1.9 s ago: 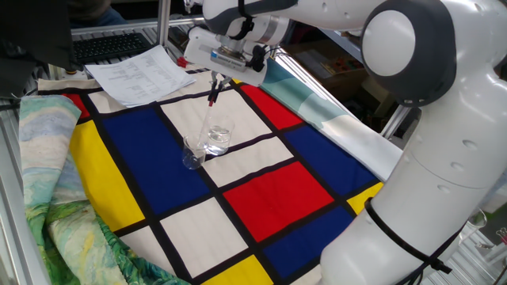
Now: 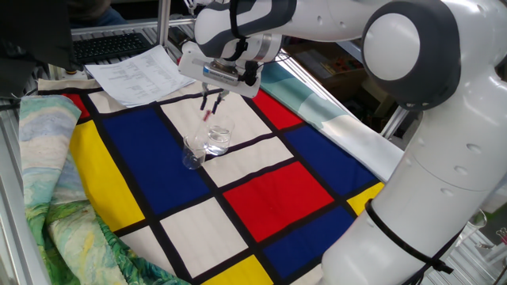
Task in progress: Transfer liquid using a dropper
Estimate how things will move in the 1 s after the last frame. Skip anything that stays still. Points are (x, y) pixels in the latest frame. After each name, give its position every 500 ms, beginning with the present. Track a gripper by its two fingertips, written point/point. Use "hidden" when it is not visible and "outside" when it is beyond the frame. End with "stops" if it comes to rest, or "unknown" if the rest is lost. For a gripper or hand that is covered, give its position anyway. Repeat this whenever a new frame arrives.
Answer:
gripper: (208, 111)/(208, 111) (208, 111)/(208, 111) (220, 115)/(195, 107)

